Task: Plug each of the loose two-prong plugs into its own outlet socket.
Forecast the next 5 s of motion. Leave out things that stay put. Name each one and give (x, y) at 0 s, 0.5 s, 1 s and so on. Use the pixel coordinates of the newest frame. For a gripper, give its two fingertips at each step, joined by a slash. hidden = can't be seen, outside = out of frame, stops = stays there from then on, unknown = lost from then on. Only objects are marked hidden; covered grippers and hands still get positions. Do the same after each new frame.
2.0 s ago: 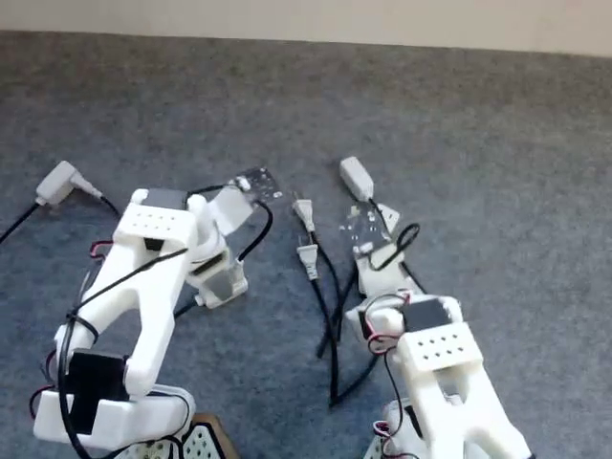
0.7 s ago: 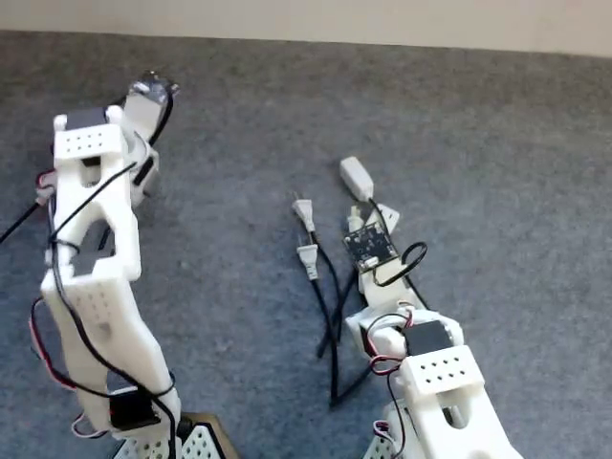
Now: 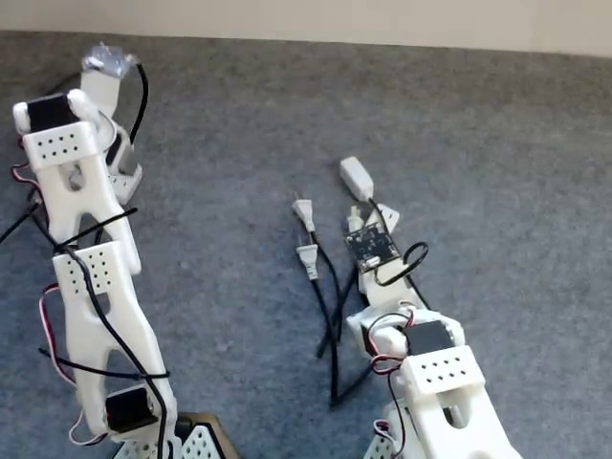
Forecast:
left gripper: (134, 178)/(99, 174) (184, 163)/(143, 155) (221, 193)/(183, 180) (260, 195)/(225, 181) (300, 179)/(269, 167) (201, 169)/(167, 164) (63, 170)/(27, 176) (30, 182)/(2, 191) (24, 189)/(0, 199) (15, 193)/(0, 204) (12, 202)/(0, 212)
right gripper: (364, 291)/(376, 287) (405, 277)/(430, 277) (399, 281)/(426, 280) (393, 285)/(423, 282) (389, 288)/(419, 285) (373, 285)/(405, 279) (352, 283)/(388, 273) (353, 283)/(388, 272) (343, 283)/(370, 274) (271, 324)/(289, 305) (228, 345)/(244, 319)

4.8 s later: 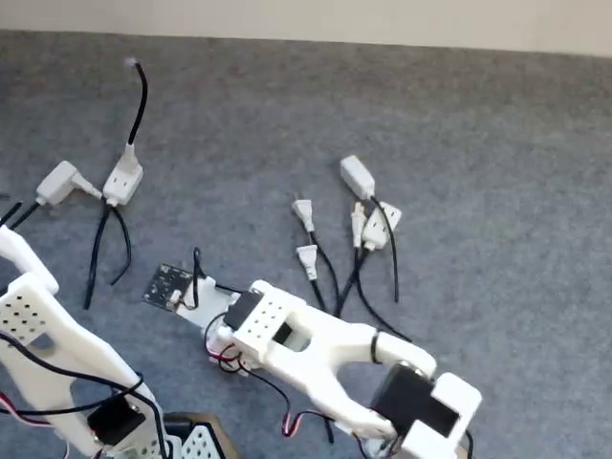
white outlet socket with black cord: hidden (226, 331) (226, 331) (226, 331) (226, 331) (226, 332) (197, 377) (197, 377) (208, 368) (220, 359) (223, 358)
left gripper: (10, 196)/(0, 208) (15, 211)/(0, 220) (114, 253)/(83, 241) (165, 317)/(142, 293) (187, 336)/(171, 307) (205, 344)/(195, 312) (164, 356)/(149, 327) (180, 377)/(176, 342) (186, 371)/(181, 337) (193, 365)/(186, 332) (203, 365)/(198, 332)
right gripper: (228, 348)/(241, 323) (229, 340)/(249, 314) (334, 297)/(355, 285) (361, 293)/(376, 287) stops

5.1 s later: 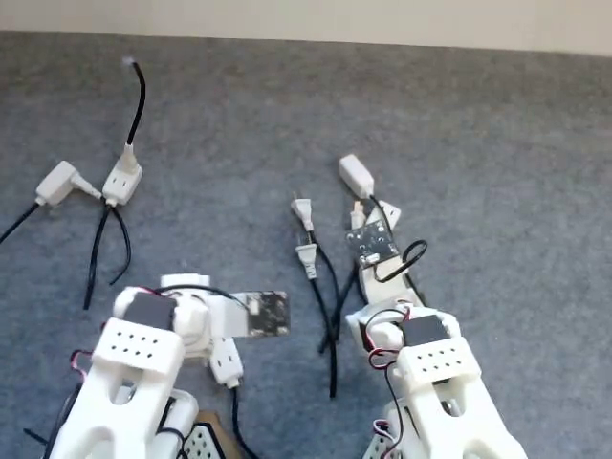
white outlet socket with black cord: (223, 358) (243, 363) (229, 348) (216, 332) (204, 320) (203, 326) (201, 331) stops
white two-prong plug with black cord: (304, 213) (304, 213) (304, 213) (304, 213) (304, 213) (304, 213) (304, 213) (304, 213) (304, 213) hidden (324, 214)
white two-prong plug with black cord: (308, 260) (308, 260) (308, 260) (308, 260) (308, 260) (308, 260) (308, 260) (308, 260) (309, 260) (320, 259) (333, 260)
white outlet socket with black cord: (381, 225) (381, 225) (381, 225) (381, 225) (381, 225) hidden hidden hidden hidden (398, 229) hidden
left gripper: (205, 365)/(201, 333) (222, 381)/(235, 352) (212, 367)/(218, 338) (201, 353)/(201, 323) (191, 333)/(183, 304) (183, 286)/(158, 265) (174, 239)/(134, 226) (120, 225)/(83, 205) (103, 218)/(67, 196) stops
right gripper: (363, 293)/(377, 288) (363, 293)/(377, 288) (363, 293)/(377, 288) (363, 293)/(377, 288) (363, 289)/(377, 284) (362, 273)/(381, 266) (361, 256)/(384, 249) (345, 244)/(372, 235) (329, 244)/(359, 233) (330, 242)/(358, 233) (342, 238)/(367, 233)

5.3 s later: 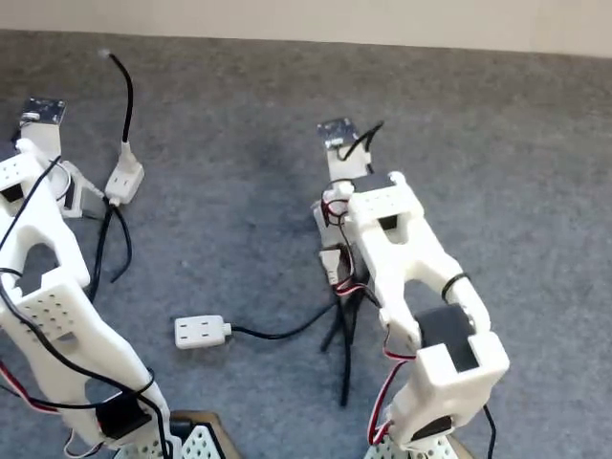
left gripper: (103, 219)/(67, 197) (103, 219)/(67, 197) (103, 219)/(67, 197) (99, 222)/(63, 200) (95, 224)/(59, 202) (92, 227)/(55, 205) (92, 227)/(55, 205) (92, 227)/(55, 205) (92, 227)/(55, 205) (92, 226)/(55, 204) (105, 209)/(66, 188)
right gripper: (342, 237)/(367, 231) (344, 241)/(363, 235) (346, 241)/(363, 235) (333, 279)/(348, 271) (320, 317)/(332, 306) (311, 349)/(320, 335) (314, 349)/(323, 336) (313, 347)/(323, 333) (309, 343)/(319, 329) (300, 335)/(310, 321) (285, 324)/(295, 312)

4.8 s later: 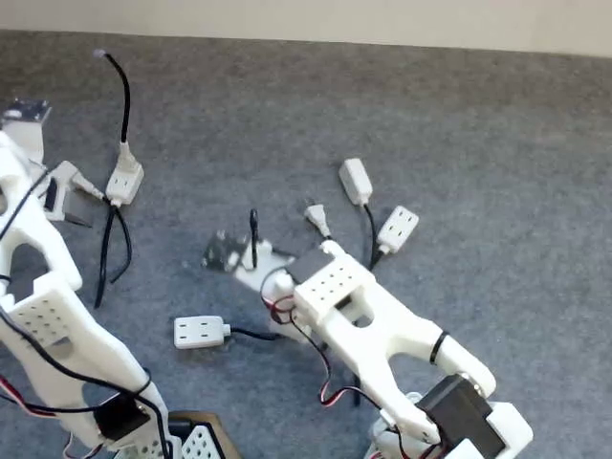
white outlet socket with black cord: (201, 331) (201, 331) (201, 331) (201, 331) (205, 328) (216, 321) (227, 314) (246, 315) stops
left gripper: (91, 226)/(55, 203) (126, 184)/(84, 166) (147, 280)/(119, 256) (171, 344)/(155, 313) (196, 348)/(185, 315) (212, 339)/(204, 307) (228, 329)/(222, 300) (245, 329)/(244, 300) (230, 300)/(215, 273) (229, 244)/(196, 228) (214, 261)/(178, 252)
right gripper: (295, 329)/(304, 316) (272, 317)/(282, 306) (299, 338)/(310, 326) (314, 352)/(325, 340) (313, 355)/(323, 343) (312, 355)/(323, 344) (312, 356)/(322, 344) (312, 356)/(322, 344) (312, 356)/(322, 344) (301, 339)/(312, 327) (255, 310)/(265, 299)

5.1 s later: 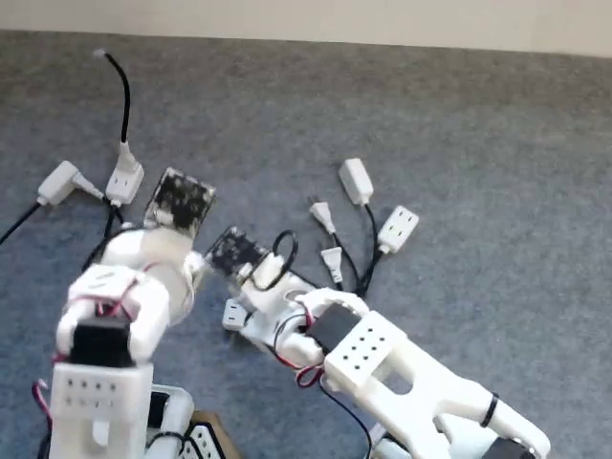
white two-prong plug with black cord: (243, 293) (246, 288) (244, 290) (248, 282) (251, 273) (257, 275) (265, 287) (269, 297) (259, 301) (256, 313) (255, 310)
left gripper: (210, 268)/(174, 260) (229, 270)/(191, 266) (232, 273)/(194, 270) (234, 269)/(197, 270) (237, 265)/(200, 270) (237, 263)/(198, 267) (195, 234)/(153, 232) (94, 159)/(52, 159) (28, 172)/(0, 180) stops
right gripper: (244, 304)/(254, 293) (246, 299)/(258, 288) (244, 301)/(255, 289) (246, 292)/(258, 281) (249, 284)/(260, 272) (255, 285)/(266, 273) (262, 294)/(274, 283) (262, 300)/(275, 292) (251, 302)/(268, 296) (249, 315)/(265, 309) (247, 312)/(263, 307)

